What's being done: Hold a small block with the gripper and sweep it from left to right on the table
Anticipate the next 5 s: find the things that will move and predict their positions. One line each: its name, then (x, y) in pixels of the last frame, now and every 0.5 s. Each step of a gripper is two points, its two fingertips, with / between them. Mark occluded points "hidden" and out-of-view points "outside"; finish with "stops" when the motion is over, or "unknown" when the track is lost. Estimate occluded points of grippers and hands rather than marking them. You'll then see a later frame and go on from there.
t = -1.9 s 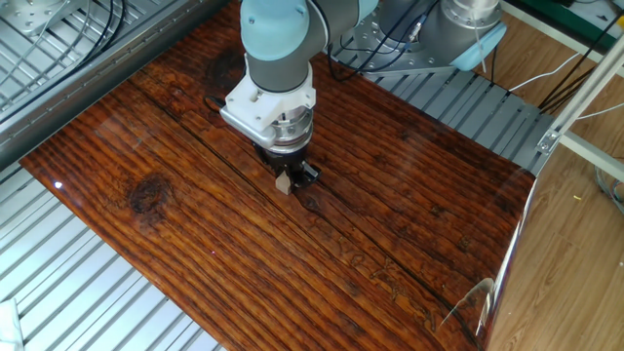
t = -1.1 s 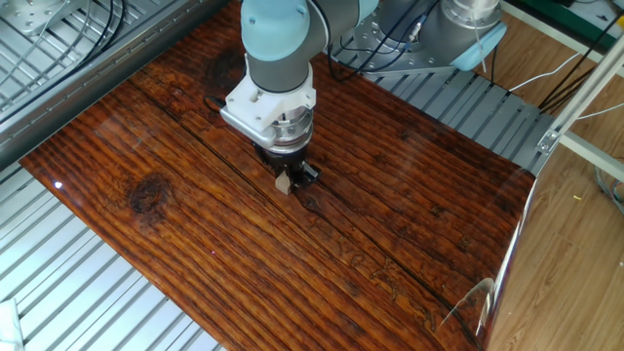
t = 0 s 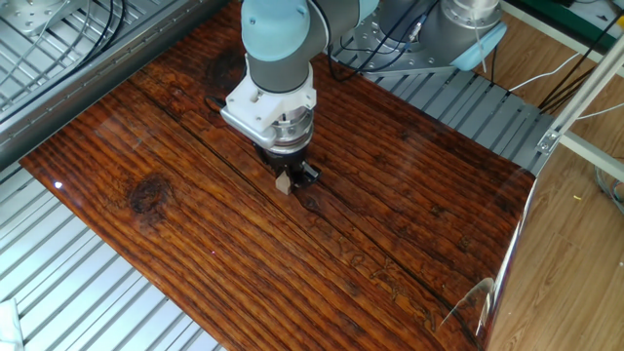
small wooden block: (285, 181) (285, 182) (286, 182) (286, 183) (287, 184) (288, 184) (289, 185) (291, 187) (292, 188) stops
robot gripper: (280, 175)/(294, 185) (281, 176)/(295, 186) (281, 176)/(295, 186) (281, 177)/(295, 187) (282, 178)/(296, 188) (283, 178)/(297, 188) (284, 179)/(298, 189) (286, 181)/(301, 191) (287, 182)/(302, 192) stops

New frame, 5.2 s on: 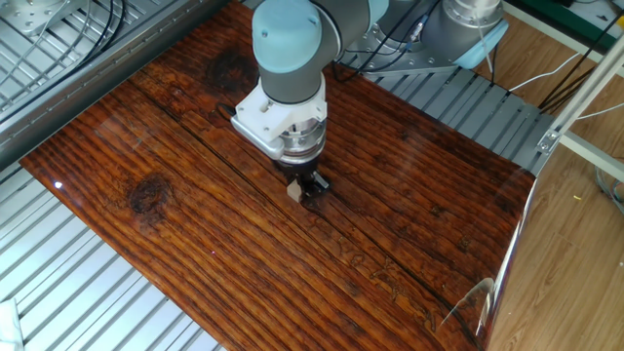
small wooden block: (296, 190) (299, 192) (299, 192) (300, 193) (301, 193) (302, 193) (302, 194) (303, 194) (304, 195) (305, 197) (315, 204)
robot gripper: (292, 184)/(306, 194) (294, 186)/(309, 196) (294, 186)/(309, 196) (295, 187)/(310, 197) (296, 187)/(311, 197) (297, 187)/(312, 197) (297, 188)/(312, 198) (298, 188)/(313, 198) (300, 189)/(314, 199) (300, 191)/(315, 201) (310, 198)/(325, 208)

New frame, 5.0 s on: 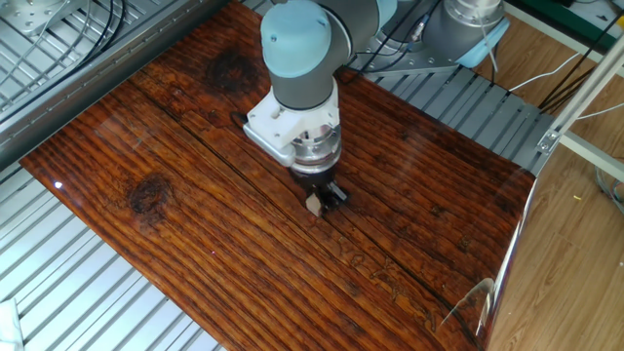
small wooden block: (315, 204) (331, 218) (328, 219) (323, 220) (311, 206) stops
robot gripper: (310, 198)/(325, 208) (327, 213)/(342, 222) (323, 213)/(338, 223) (318, 214)/(333, 223) (306, 200)/(321, 210) stops

